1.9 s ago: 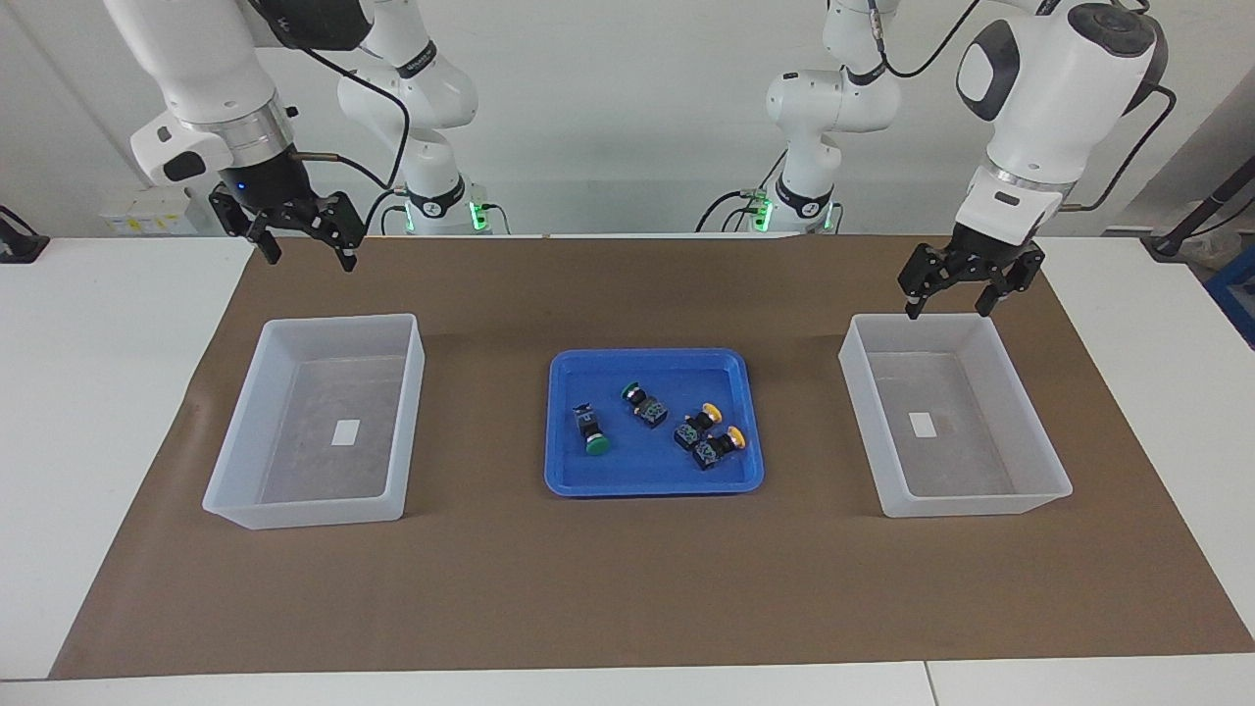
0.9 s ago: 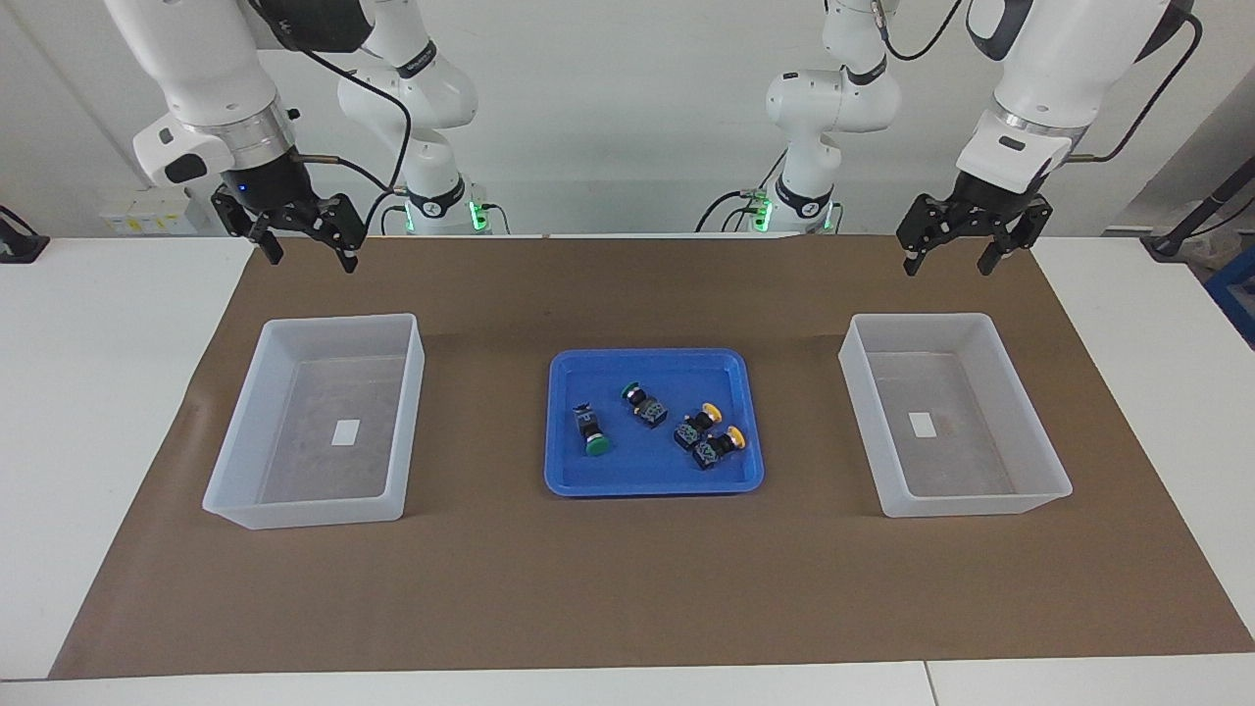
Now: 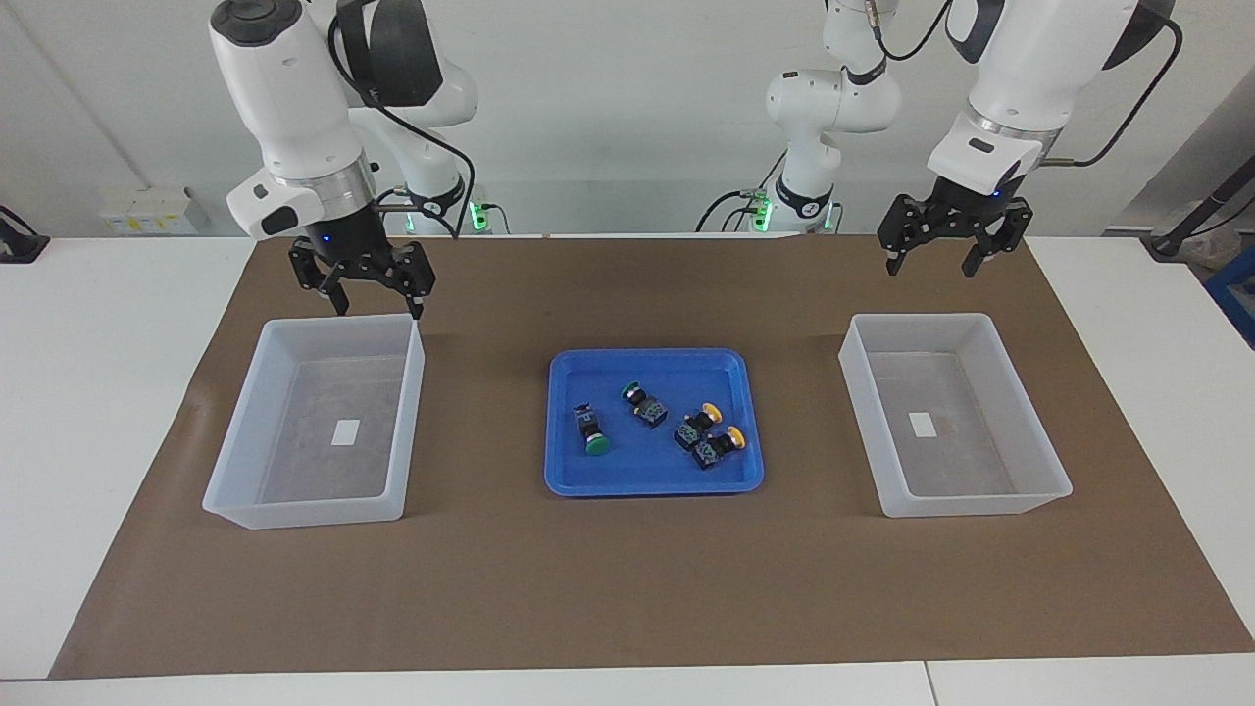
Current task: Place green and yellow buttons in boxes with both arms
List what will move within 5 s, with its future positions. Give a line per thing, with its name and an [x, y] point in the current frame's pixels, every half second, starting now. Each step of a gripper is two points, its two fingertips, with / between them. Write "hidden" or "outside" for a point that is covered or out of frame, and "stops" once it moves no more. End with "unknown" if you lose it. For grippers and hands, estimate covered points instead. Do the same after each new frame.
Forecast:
green push button: [590, 429] [590, 429] [590, 429] [590, 429] [590, 429] [598, 429] [561, 419] [500, 404] [415, 388] [347, 388] [333, 400]
robot's left gripper: [896, 270]/[966, 271] [850, 283]/[917, 285] [776, 321]/[837, 319] [739, 362]/[797, 359] [733, 377]/[790, 374] [701, 412]/[755, 412] [692, 425]/[741, 425] [678, 421]/[730, 421] [672, 420]/[724, 430] [670, 420]/[718, 433] [672, 425]/[711, 437]
robot's right gripper: [349, 311]/[417, 315] [421, 361]/[487, 359] [501, 399]/[563, 389] [533, 410]/[590, 398] [558, 413]/[609, 399] [583, 422]/[603, 416] [561, 418]/[580, 413] [491, 392]/[512, 389] [407, 374]/[427, 374] [339, 373]/[360, 373] [329, 385]/[349, 385]

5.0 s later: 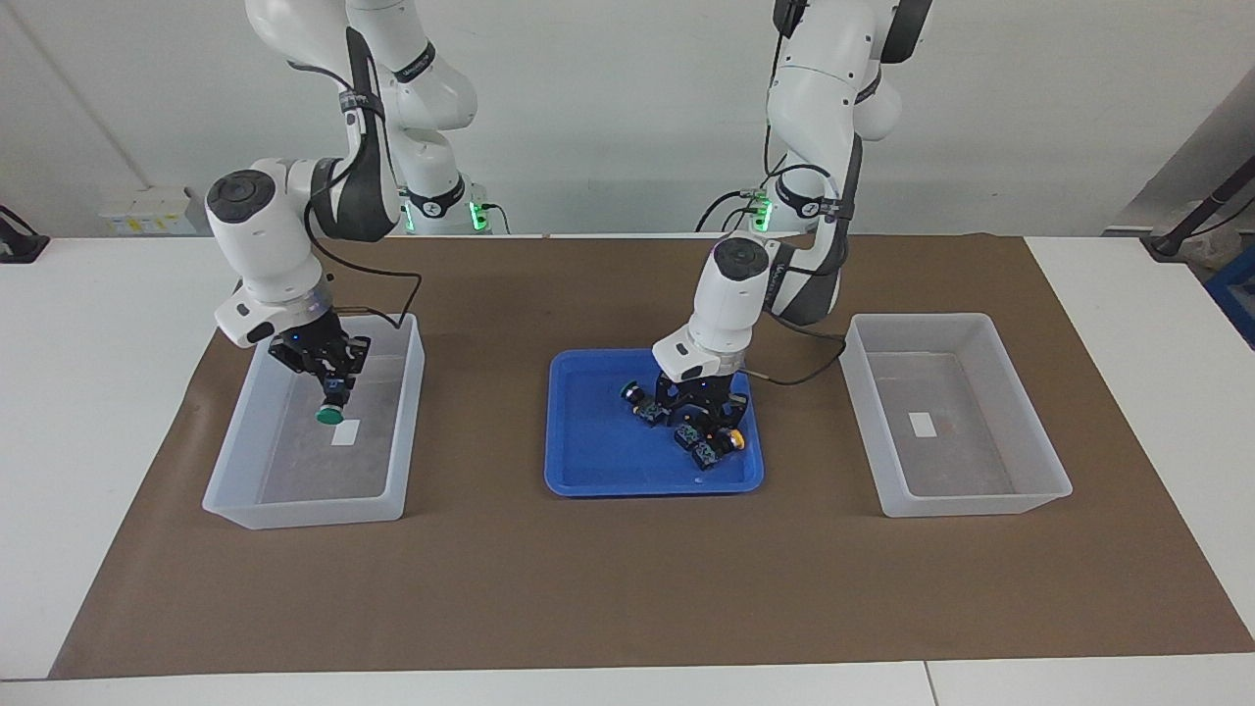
green push button: [333, 400] [322, 421] stops
yellow push button: [696, 424] [694, 424] [704, 414] [766, 405] [877, 407] [939, 417] [951, 423] [931, 424] stops
robot's left gripper: [672, 425]/[711, 437] [680, 429]/[703, 436] [683, 421]/[707, 428] [740, 398]/[767, 403] [867, 410]/[896, 409] [919, 417]/[945, 413] [934, 427]/[958, 424] [927, 427]/[956, 423] [924, 414]/[979, 409] [852, 404]/[912, 399] [833, 405]/[892, 400]
robot's right gripper: [329, 384]/[349, 385] [319, 406]/[337, 407] [317, 408]/[336, 408] [313, 407]/[338, 408] [299, 408]/[336, 409] [284, 402]/[343, 403] [380, 383]/[444, 374] [507, 384]/[567, 367] [577, 390]/[631, 369] [613, 408]/[662, 385] [624, 426]/[669, 402]

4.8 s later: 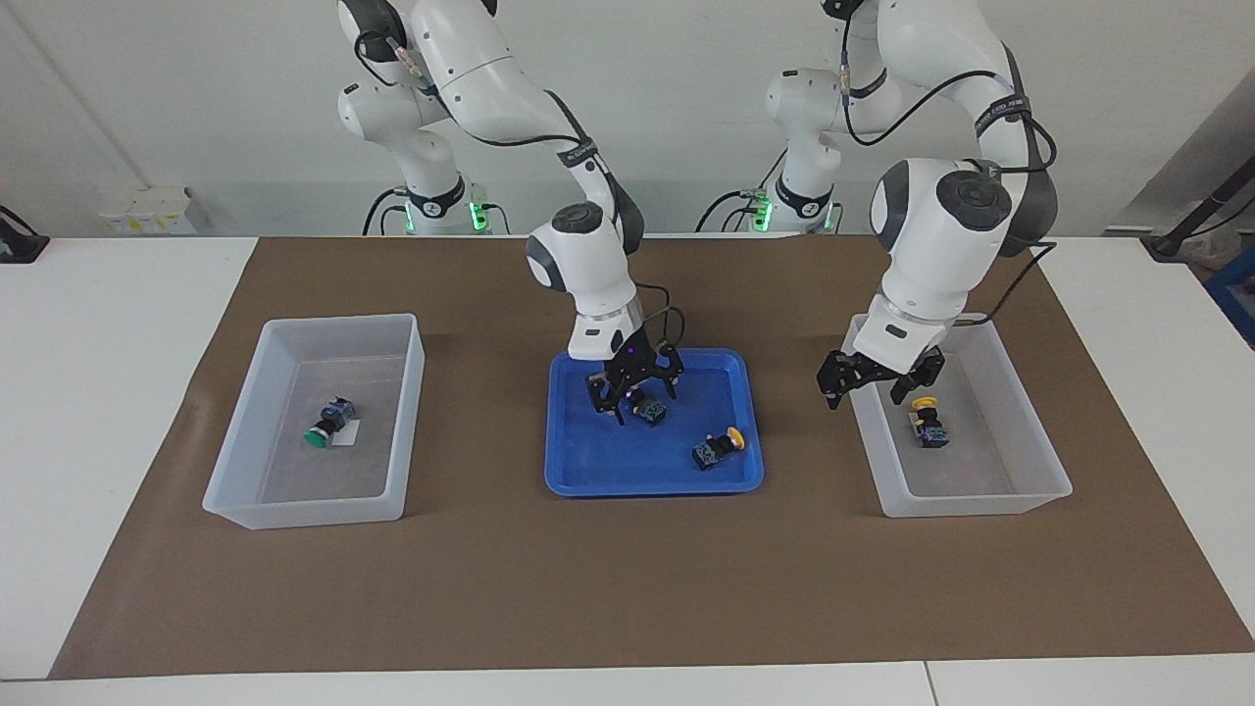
green push button: [643, 404] [637, 406] [599, 401] [500, 384] [393, 376] [337, 382] [343, 407] [351, 419] stops
yellow push button: [718, 447] [718, 447] [718, 447] [718, 447] [718, 447] [718, 447] [710, 443] [705, 438] [742, 422] [863, 410] [956, 408]
robot's left gripper: [836, 405]/[894, 400] [833, 406]/[891, 401] [812, 412]/[866, 410] [737, 424]/[790, 429] [691, 430]/[743, 446] [689, 428]/[737, 450] [681, 430]/[722, 451] [690, 435]/[711, 446] [708, 423]/[731, 433] [854, 396]/[881, 400] [943, 398]/[970, 398]
robot's right gripper: [623, 422]/[670, 399] [630, 426]/[663, 408] [604, 419]/[625, 410] [484, 398]/[510, 394] [383, 390]/[409, 390] [324, 389]/[351, 388] [333, 421]/[359, 419] [332, 429]/[366, 426] [283, 413]/[346, 410] [251, 342]/[321, 345] [252, 303]/[325, 308]

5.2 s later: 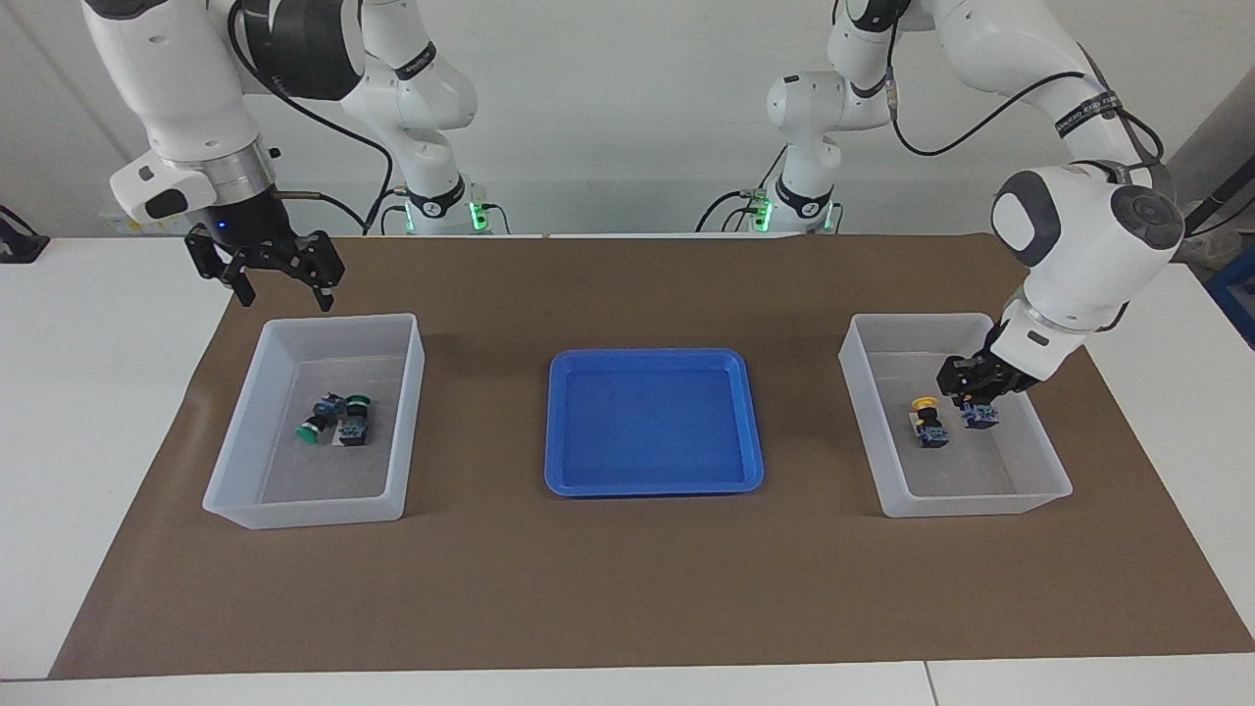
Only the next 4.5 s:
robot's left gripper: [956, 402]/[981, 401] [965, 411]/[988, 409] [962, 410]/[986, 406] [954, 411]/[993, 407] [955, 381]/[999, 379] [922, 341]/[971, 340] [915, 278]/[969, 278] stops
robot's right gripper: [252, 301]/[325, 306] [259, 298]/[332, 302] [286, 287]/[358, 290] [278, 285]/[349, 288] [270, 276]/[343, 279] stops

